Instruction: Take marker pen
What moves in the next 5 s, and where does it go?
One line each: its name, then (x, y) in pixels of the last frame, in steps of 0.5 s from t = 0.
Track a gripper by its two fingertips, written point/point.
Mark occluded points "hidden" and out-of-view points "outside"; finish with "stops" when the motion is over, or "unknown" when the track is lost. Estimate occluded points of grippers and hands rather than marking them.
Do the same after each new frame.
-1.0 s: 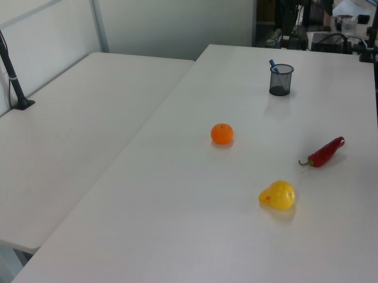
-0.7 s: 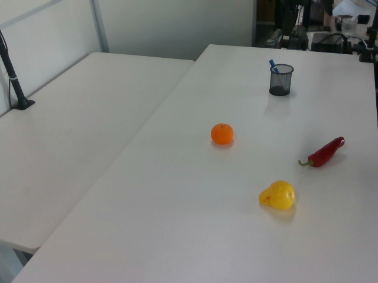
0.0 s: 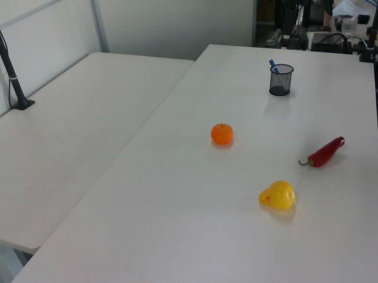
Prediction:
blue and white marker pen: (279, 77) (279, 77) (279, 77) (279, 77) (279, 77) (279, 77) (279, 77) (280, 75) (281, 68) (279, 42) (276, 34)
black robot gripper: (284, 45)/(295, 35) (286, 38)/(293, 29) (279, 35)/(284, 26) (275, 38)/(280, 30) (272, 53)/(278, 44) (270, 65)/(276, 55) (270, 66)/(276, 58) (272, 65)/(274, 60) (272, 56)/(274, 52) (272, 28)/(274, 24) (269, 19)/(271, 15)

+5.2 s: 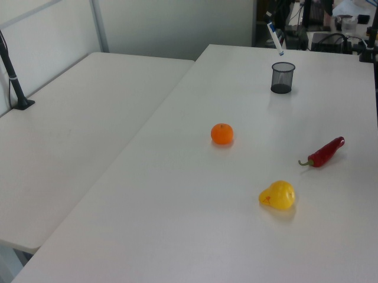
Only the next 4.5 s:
blue and white marker pen: (275, 36) (264, 68) (254, 124) (245, 160) (241, 178) (239, 184) stops
black robot gripper: (267, 21)/(269, 16) (252, 53)/(255, 49) (238, 111)/(240, 107) (228, 148)/(230, 144) (221, 172)/(223, 167) (218, 183)/(221, 177) (215, 183)/(222, 170) (219, 156)/(231, 139) (257, 84)/(270, 71) (283, 45)/(294, 36)

